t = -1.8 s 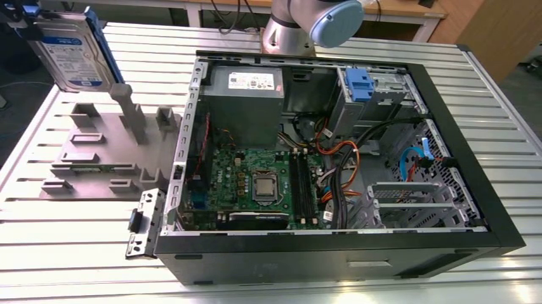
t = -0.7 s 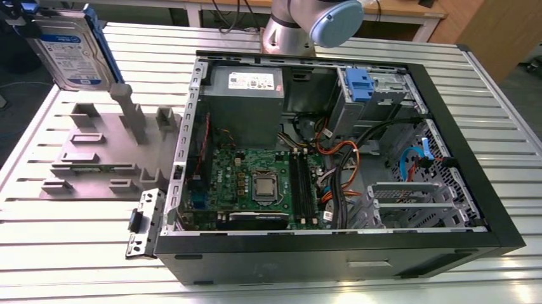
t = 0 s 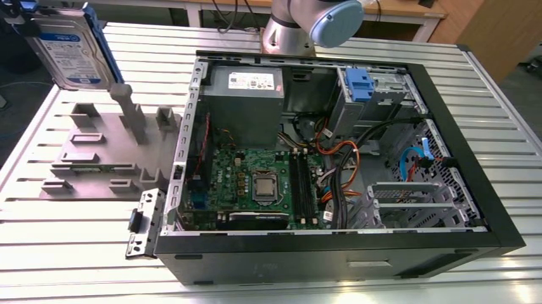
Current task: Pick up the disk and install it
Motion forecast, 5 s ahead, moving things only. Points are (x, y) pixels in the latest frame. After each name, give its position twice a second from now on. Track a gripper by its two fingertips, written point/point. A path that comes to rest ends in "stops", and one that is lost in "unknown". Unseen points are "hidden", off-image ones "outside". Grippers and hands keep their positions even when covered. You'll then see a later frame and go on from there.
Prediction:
hard disk in blue caddy: (73, 50) (72, 49) (72, 48) (71, 47) (71, 46) (70, 45) (69, 44) (69, 43) (69, 42) stops
gripper: (43, 27)/(36, 37) (42, 26)/(35, 36) (42, 24)/(34, 35) (41, 24)/(34, 34) (40, 22)/(33, 33) (40, 21)/(32, 32) (39, 20)/(32, 31) (38, 19)/(31, 29) (38, 18)/(30, 28) stops

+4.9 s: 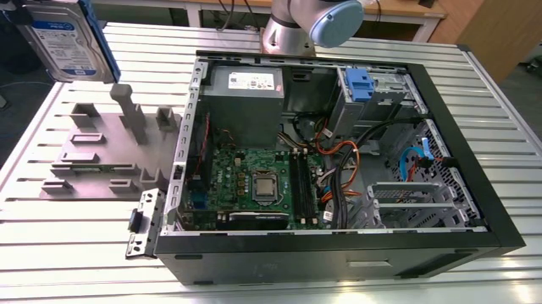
hard disk in blue caddy: (67, 40) (66, 38) (65, 36) (64, 35) (63, 33) (62, 31) (61, 29) (60, 28) stops
gripper: (36, 15)/(28, 25) (35, 13)/(27, 24) (34, 11)/(26, 22) (33, 10)/(25, 20) (31, 7)/(23, 18) (30, 5)/(22, 16) (29, 3)/(20, 13) (27, 1)/(19, 11) stops

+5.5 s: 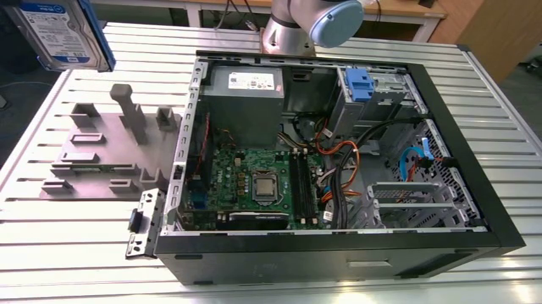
hard disk in blue caddy: (58, 25) (57, 22) (54, 18) (51, 14) (49, 9) (46, 5) (44, 2) (41, 0) stops
gripper: outside/(17, 8) outside/(15, 5) outside/(12, 1) outside outside outside outside outside outside stops

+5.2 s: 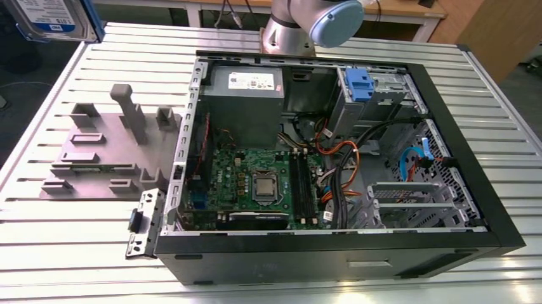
hard disk in blue caddy: (39, 0) (41, 0) (44, 0) (46, 0) (48, 0) (50, 0) (53, 0) (55, 0) (57, 0) (59, 0) (61, 0)

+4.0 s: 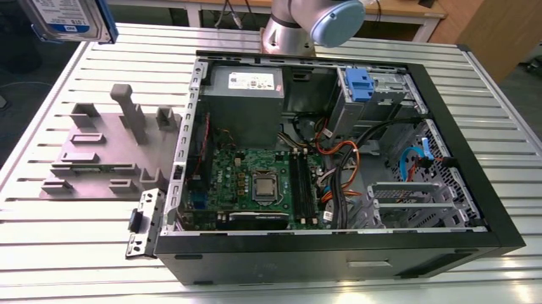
hard disk in blue caddy: (57, 0) (59, 0) (61, 0) (63, 0) (66, 0) (69, 0) (71, 0) (73, 0) (76, 0) (79, 0) (82, 0)

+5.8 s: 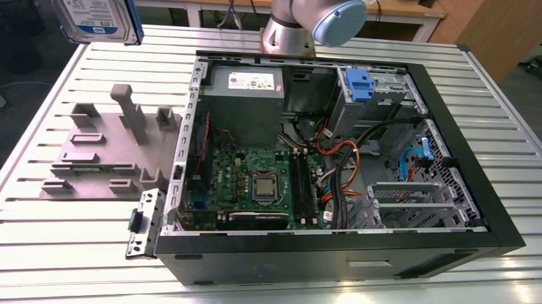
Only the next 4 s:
hard disk in blue caddy: (86, 0) (87, 0) (87, 0) (85, 0) (88, 0) (93, 0) (97, 0) (99, 0) (102, 0)

